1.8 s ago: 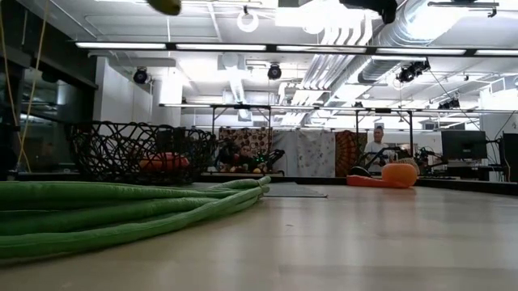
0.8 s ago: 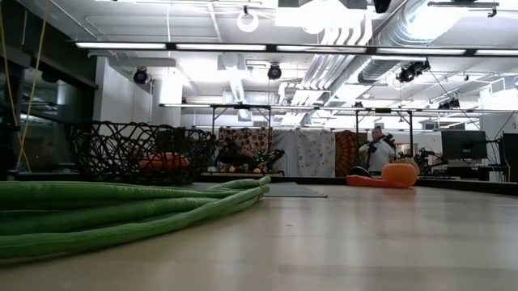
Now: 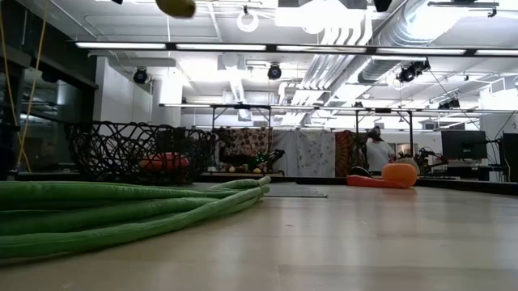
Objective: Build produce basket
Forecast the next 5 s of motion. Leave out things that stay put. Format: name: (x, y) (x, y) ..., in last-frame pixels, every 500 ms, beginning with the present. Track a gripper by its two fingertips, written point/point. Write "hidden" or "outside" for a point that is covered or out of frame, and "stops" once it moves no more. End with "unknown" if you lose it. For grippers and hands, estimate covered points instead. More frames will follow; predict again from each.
yellow banana: (175, 5) (143, 85) (122, 131) (116, 140) (113, 149) (123, 158) stops
robot's left gripper: outside (151, 83)/(157, 83) (138, 128)/(142, 130) (135, 142)/(138, 145) (135, 148)/(137, 152) (136, 147)/(140, 153) (168, 116)/(179, 117) (206, 7)/outside outside outside outside

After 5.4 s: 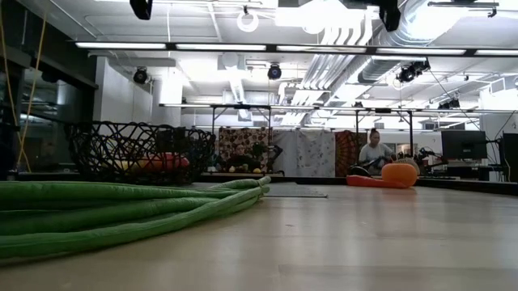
orange carrot: (375, 182) (375, 182) (375, 182) (373, 182) (371, 182) (367, 168) (355, 99) (355, 16) (358, 11) (343, 8) (295, 2)
robot's right gripper: outside/(342, 3) (353, 110)/(372, 119) (351, 163)/(369, 161) (350, 184)/(367, 181) (354, 188)/(367, 186) (355, 186)/(360, 186) (335, 104)/(339, 106) outside/(341, 6) outside outside outside

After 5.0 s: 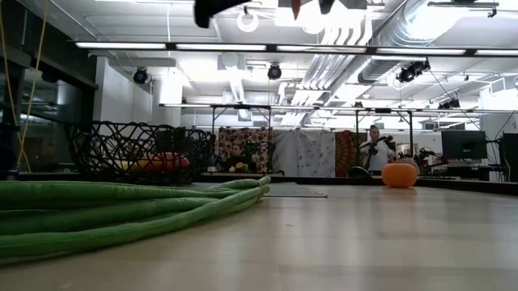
orange carrot: (295, 2) (274, 1) (272, 1) (268, 1) (240, 2) (177, 0) (145, 1) (145, 1) (145, 1) (146, 1) (150, 13)
robot's left gripper: outside outside outside outside outside outside outside outside outside outside (162, 17)/(164, 15)
robot's right gripper: outside outside outside outside outside outside/(346, 2) outside/(352, 2) outside outside outside outside

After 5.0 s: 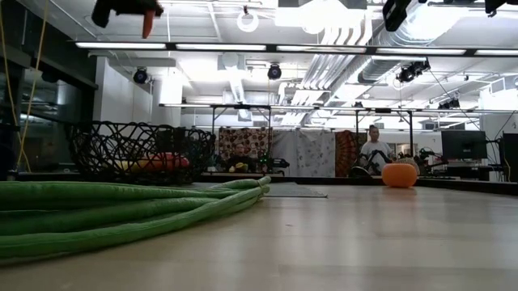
orange carrot: (150, 13) (145, 95) (136, 119) (127, 139) (120, 155) (117, 162) stops
robot's left gripper: (162, 17)/(164, 15) (150, 106)/(152, 106) (135, 134)/(138, 134) (130, 142)/(135, 143) (125, 141)/(139, 144) (169, 98)/(183, 92) outside outside outside outside outside
robot's right gripper: outside outside outside outside outside outside outside outside outside (346, 75)/(364, 86) (377, 151)/(401, 146)

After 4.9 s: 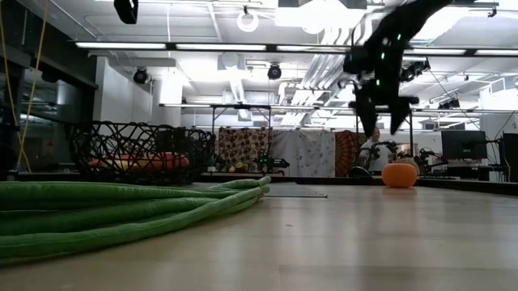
round orange fruit: (399, 175) (406, 175) (408, 175) (408, 175) (406, 175) (388, 143) (345, 59) (330, 5) (330, 4) (326, 7) (297, 6)
robot's right gripper: (369, 139)/(392, 135) (382, 172)/(410, 168) (390, 173)/(418, 168) (391, 179)/(423, 174) (388, 179)/(419, 175) (383, 156)/(407, 154) (328, 56)/(338, 82) outside/(323, 16) outside/(323, 17) outside/(322, 20) outside/(290, 26)

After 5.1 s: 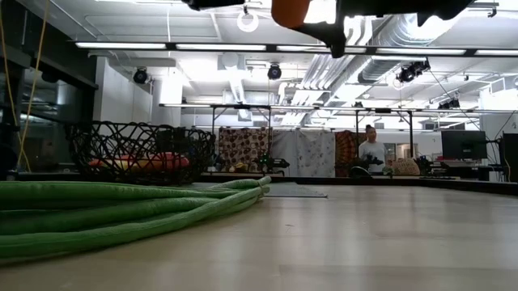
round orange fruit: (291, 6) (285, 8) (285, 4) (281, 3) (280, 0) (281, 1) (280, 2) (273, 11) (248, 11) (213, 6) (178, 1)
robot's left gripper: outside (269, 2)/outside outside (272, 2)/outside outside outside outside outside outside outside outside
robot's right gripper: outside/(287, 24) outside/(282, 25) outside/(282, 19) outside/(274, 20) outside/(274, 16) outside/(274, 18) outside/(274, 19) outside/(283, 20) outside/(320, 21) outside/(338, 32) outside/(335, 19)

